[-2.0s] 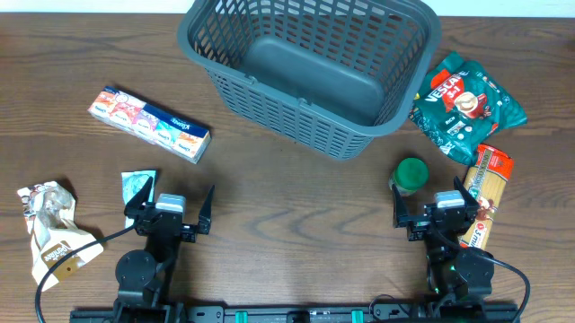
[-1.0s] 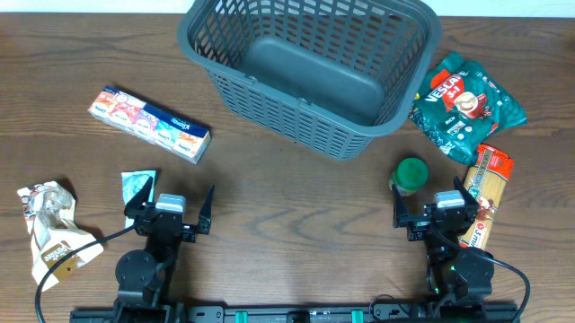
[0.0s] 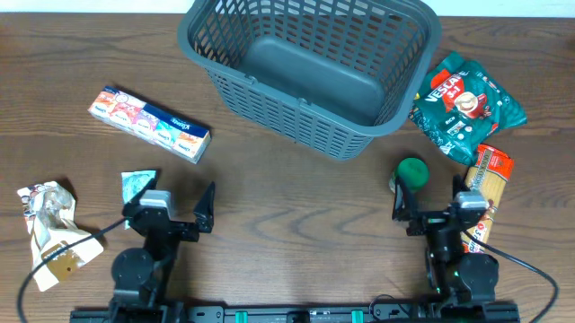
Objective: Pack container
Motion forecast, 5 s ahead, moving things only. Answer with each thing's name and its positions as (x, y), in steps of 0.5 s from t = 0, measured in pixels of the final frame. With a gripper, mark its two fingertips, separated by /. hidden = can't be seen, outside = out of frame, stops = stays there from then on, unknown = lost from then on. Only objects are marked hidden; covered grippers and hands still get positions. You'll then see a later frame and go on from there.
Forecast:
grey plastic basket: (310, 72) (310, 72) (310, 72) (310, 72) (310, 72) (308, 66) (304, 64) (295, 65) (290, 68) stops
robot's left gripper: (155, 180)/(203, 183) (131, 91)/(191, 93) (140, 70)/(201, 77) (159, 55)/(204, 62) (201, 40)/(231, 51) (205, 37)/(233, 53) (212, 34)/(237, 52) (213, 51)/(237, 68) (228, 63)/(251, 81) (240, 72)/(262, 91) (236, 71)/(258, 91)
robot's right gripper: (401, 178)/(446, 175) (416, 161)/(466, 155) (391, 158)/(437, 154) (386, 170)/(386, 170) (350, 170)/(350, 170) (335, 155)/(335, 155) (331, 155)/(331, 155) (337, 153)/(337, 153) (357, 142)/(357, 142) (362, 140)/(362, 140) (371, 135)/(372, 135)

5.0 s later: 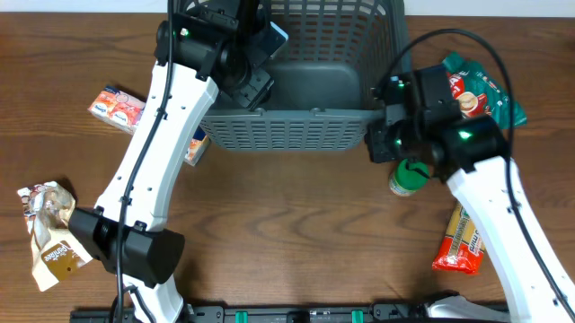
green Nescafe bag: (465, 106) (465, 106) (465, 106) (465, 106) (465, 106) (465, 106) (461, 106) (453, 100) (480, 87) (463, 70) (379, 48)
robot's left gripper: (236, 72)/(259, 91) (225, 61)/(261, 92) (124, 65)/(191, 78) (41, 98)/(106, 78) (43, 95)/(110, 82) (42, 93)/(110, 83) (41, 92)/(110, 82) (41, 92)/(110, 82) (41, 91)/(110, 82) (42, 92)/(110, 82) (47, 94)/(114, 84)
robot's right gripper: (369, 136)/(370, 136) (376, 137)/(391, 135) (448, 130)/(502, 154) (545, 106)/outside (511, 90)/(541, 126) (482, 97)/(508, 125) (464, 107)/(487, 133) (457, 110)/(458, 112) (463, 118)/(464, 119) (532, 39)/(535, 40) (386, 10)/(389, 8)

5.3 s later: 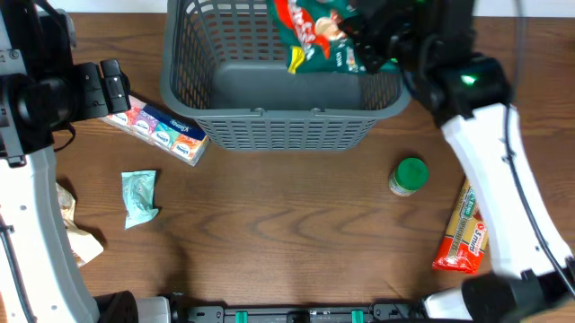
green Nescafe bag: (329, 34) (295, 81) (304, 83) stops
robot's right gripper: (343, 17)/(345, 15) (303, 76)/(304, 74) (287, 75)/(317, 41) (456, 23)/(516, 39) (454, 103)/(505, 126) (378, 146)/(422, 152) (376, 144)/(419, 147) (387, 149)/(429, 156) (383, 166)/(424, 174) (382, 167)/(421, 175) (391, 167)/(412, 172)

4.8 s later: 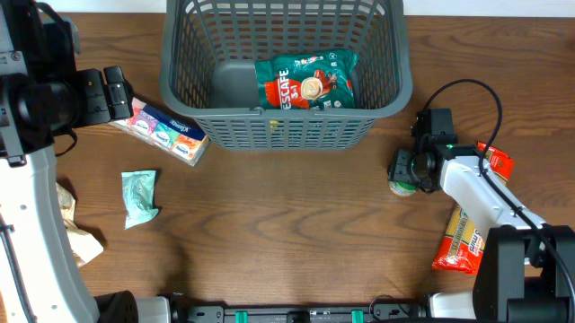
green-lidded jar: (407, 177) (407, 176) (407, 177) hidden hidden (314, 57) hidden hidden (294, 109) stops
robot's right gripper: (391, 168)/(412, 173) (391, 167)/(412, 172) (397, 151)/(418, 156) (445, 73)/(472, 80) (411, 19)/(442, 9) (300, 68)/(316, 46) (274, 111)/(285, 94) (271, 122)/(292, 92) (427, 28)/(485, 35) (496, 116)/(548, 151) (478, 188)/(516, 224)

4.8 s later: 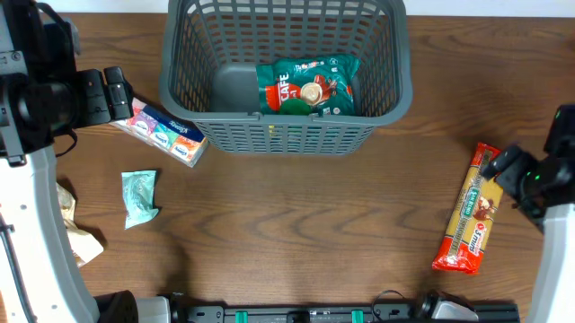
red and yellow spaghetti packet: (473, 208) (473, 208) (473, 208) (475, 194) (489, 127) (438, 64) (337, 48) (290, 63) (282, 78) (274, 93) (274, 93)
robot's left gripper: (53, 104)/(119, 95) (53, 104)/(119, 95) (53, 104)/(119, 95) (53, 104)/(119, 95) (53, 106)/(120, 96) (54, 109)/(120, 99) (54, 109)/(120, 99) (54, 109)/(120, 100) (55, 111)/(120, 97) (49, 114)/(112, 92) (61, 102)/(104, 60)
robot's right gripper: (493, 173)/(534, 213) (462, 195)/(496, 228) (456, 191)/(490, 219) (469, 194)/(477, 200) (469, 159)/(470, 161) (442, 16)/(445, 14) (303, 37)/(304, 35) (276, 81)/(278, 71) (304, 25)/outside (432, 47)/(483, 54) (406, 106)/(449, 114)

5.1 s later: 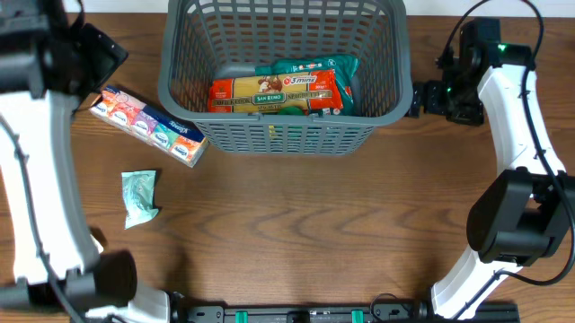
Kleenex tissue multipack: (148, 126) (148, 126) (148, 126) (148, 126) (147, 125) (135, 107) (115, 47) (129, 51) (144, 54) (103, 55) (235, 20)
robot's left gripper: (72, 102)/(108, 58) (110, 115)/(131, 73) (131, 125)/(148, 88) (143, 149)/(163, 116) (154, 145)/(163, 131) (138, 109)/(141, 103) (136, 2)/(147, 4) (167, 12)/(177, 17) (146, 7)/(157, 11) outside (220, 6)/(226, 15)

